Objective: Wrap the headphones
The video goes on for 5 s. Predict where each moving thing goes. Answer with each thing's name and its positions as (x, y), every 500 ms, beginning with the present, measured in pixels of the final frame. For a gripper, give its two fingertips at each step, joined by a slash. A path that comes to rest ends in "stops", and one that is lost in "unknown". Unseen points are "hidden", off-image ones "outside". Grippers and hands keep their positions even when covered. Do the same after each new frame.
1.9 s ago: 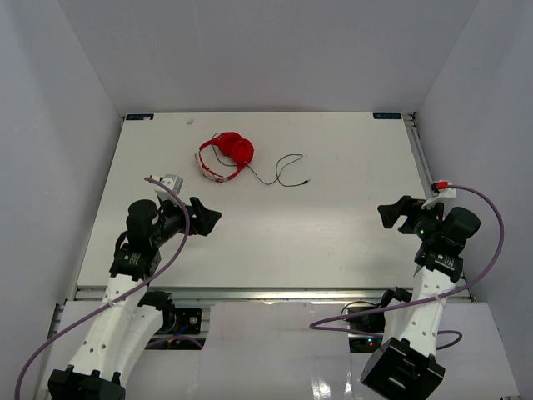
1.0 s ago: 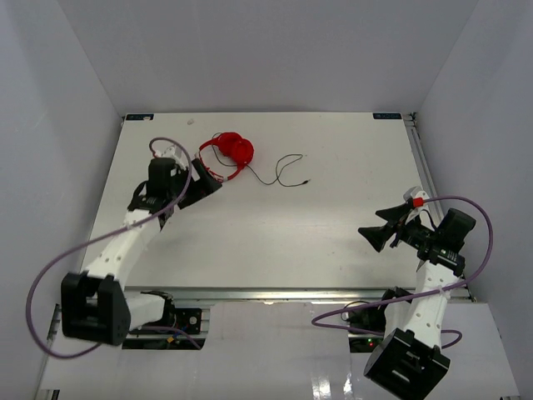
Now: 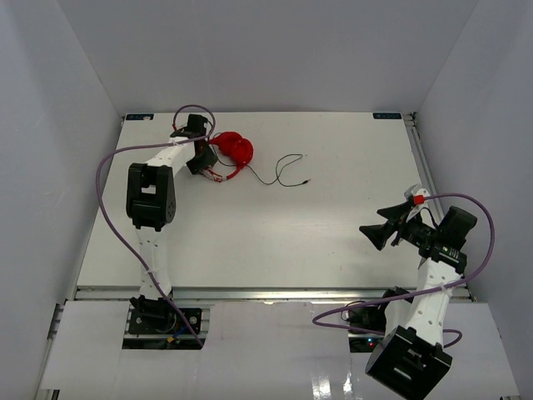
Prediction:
red wired headphones: (227, 157) (234, 155) (243, 154) (256, 157) (250, 156) (246, 157) (244, 160) (242, 152) (240, 139) (242, 119) (286, 153)
robot's left gripper: (200, 173)/(211, 166) (205, 177)/(205, 177) (215, 151)/(216, 151) (233, 166)/(233, 166) (232, 163)/(233, 163) (225, 163)/(225, 163) (223, 167)/(224, 167) (227, 166)/(227, 165) (232, 154)/(232, 154) (228, 135)/(229, 135) (252, 163)/(253, 163)
robot's right gripper: (360, 226)/(377, 210) (359, 228)/(376, 211) (331, 219)/(339, 192) (297, 205)/(301, 179) (275, 204)/(278, 176) (281, 210)/(280, 183) (280, 195)/(284, 166) (274, 217)/(274, 202) (272, 226)/(270, 221) (289, 198)/(289, 197) (337, 182)/(337, 182)

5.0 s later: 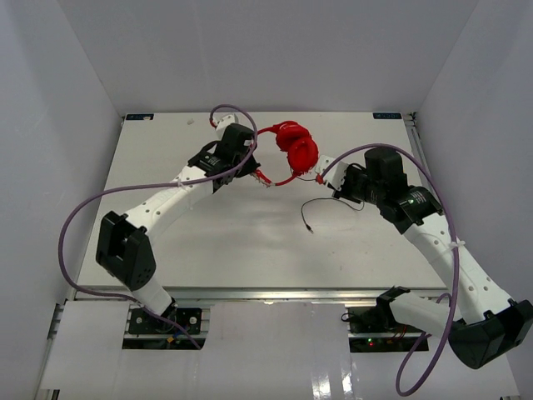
red wired headphones: (286, 153) (301, 178) (312, 209) (316, 227) (317, 229) (319, 233) (320, 235) (317, 224) (316, 213) (319, 189) (317, 171)
robot's left gripper: (252, 163)/(253, 163) (270, 176)/(270, 176) (280, 206)/(280, 206) (290, 220)/(291, 220) (287, 216)/(287, 216) (293, 226)/(293, 226) (289, 226)/(290, 226) (288, 213)/(288, 213) (280, 204)/(281, 205) (283, 183)/(283, 183) (278, 165)/(278, 165)
robot's right gripper: (337, 182)/(337, 182) (336, 177)/(336, 177) (339, 174)/(340, 174) (332, 181)/(332, 180) (322, 188)/(323, 187) (318, 187)/(318, 186) (323, 191)/(323, 190) (313, 192)/(314, 188) (309, 193)/(309, 187) (303, 201)/(303, 189) (305, 210)/(304, 194)

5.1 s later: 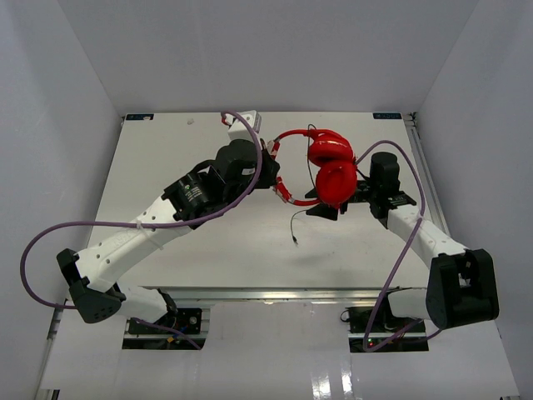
red wired headphones: (316, 168) (310, 154) (306, 149) (302, 147) (300, 153) (309, 175) (316, 186) (318, 202) (321, 221) (319, 232) (306, 210)
robot's left gripper: (277, 165)/(277, 165) (270, 154)/(271, 154) (265, 151)/(266, 151) (263, 151)/(263, 151) (257, 154)/(257, 154) (272, 175)/(273, 175) (281, 185)/(282, 185) (288, 198)/(288, 198) (295, 213)/(295, 213) (283, 224)/(284, 224) (271, 202)/(271, 202)
robot's right gripper: (305, 211)/(305, 196) (309, 222)/(308, 208) (312, 223)/(312, 214) (318, 222)/(318, 222) (332, 207)/(332, 206) (344, 208)/(344, 208) (345, 200)/(345, 198) (339, 204)/(339, 202) (337, 207)/(336, 204) (334, 220)/(335, 203) (338, 210)/(347, 189)

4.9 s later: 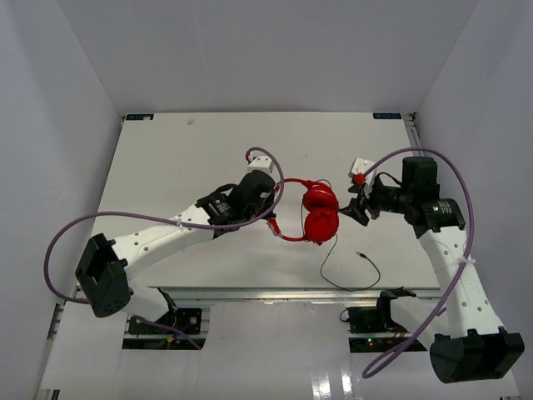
red wired headphones: (306, 211) (306, 203) (308, 189) (311, 171) (311, 150) (307, 140) (303, 135) (292, 120) (310, 124) (315, 164) (327, 207)
robot's left gripper: (272, 204)/(272, 204) (268, 203)/(269, 203) (272, 187)/(273, 187) (277, 168)/(277, 168) (275, 152)/(275, 152) (273, 147)/(274, 147) (266, 142)/(267, 141) (252, 131)/(252, 130) (270, 132)/(271, 131) (281, 168)/(281, 168) (296, 205)/(297, 205)
robot's right gripper: (339, 210)/(347, 191) (332, 216)/(340, 197) (327, 219)/(335, 204) (312, 217)/(320, 202) (303, 234)/(306, 210) (302, 241)/(302, 225) (306, 233)/(306, 233) (332, 201)/(332, 201) (362, 200)/(362, 200) (373, 180)/(373, 180) (352, 182)/(352, 181)

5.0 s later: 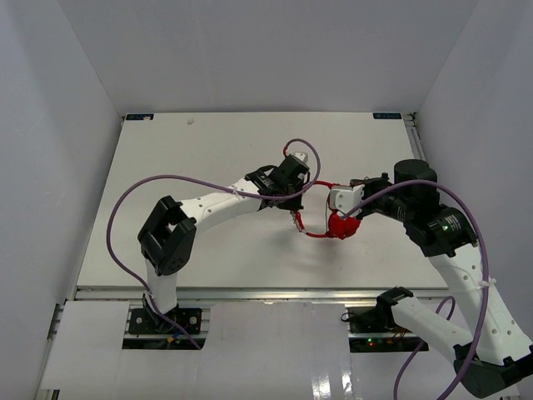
red wired headphones: (328, 210) (332, 211) (336, 215) (340, 217) (336, 228) (328, 235) (329, 233) (328, 231) (328, 225) (326, 214) (324, 214)
robot's left gripper: (298, 206)/(298, 206) (305, 208)/(306, 208) (310, 212)/(311, 212) (315, 214)/(316, 214) (307, 226)/(308, 227) (301, 227)/(301, 228) (301, 225)/(302, 226) (301, 221)/(301, 221) (299, 217)/(299, 217) (294, 202)/(295, 202) (288, 206)/(289, 206)
robot's right gripper: (350, 182)/(350, 181) (336, 193)/(336, 193) (332, 204)/(332, 204) (333, 203)/(333, 202) (341, 181)/(341, 181) (340, 188)/(340, 187) (343, 192)/(344, 191) (330, 196)/(331, 195) (322, 198)/(323, 195) (314, 197)/(315, 194) (313, 195)/(314, 193)

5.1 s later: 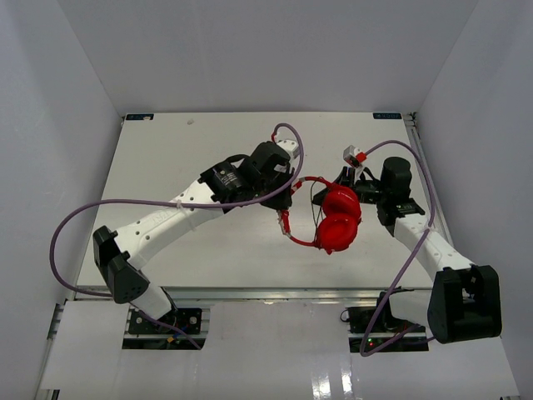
red wired headphones: (323, 214) (328, 215) (330, 208) (329, 204) (326, 206) (319, 211) (318, 209) (318, 202) (316, 192) (311, 179) (306, 171)
robot's left gripper: (290, 203)/(290, 203) (296, 201)/(296, 202) (296, 192)/(297, 192) (291, 190)/(292, 191) (289, 192)/(290, 193) (284, 198)/(284, 198) (282, 195)/(283, 195) (281, 189)/(281, 189) (274, 181)/(275, 181) (270, 178)/(271, 178) (269, 171)/(270, 171)
robot's right gripper: (312, 200)/(313, 196) (310, 204)/(311, 196) (309, 215)/(310, 207) (311, 219)/(312, 212) (312, 222)/(313, 211) (311, 216)/(312, 210) (312, 214)/(312, 213) (316, 220)/(316, 219) (320, 222)/(320, 221) (322, 211)/(323, 211) (328, 202)/(328, 202)

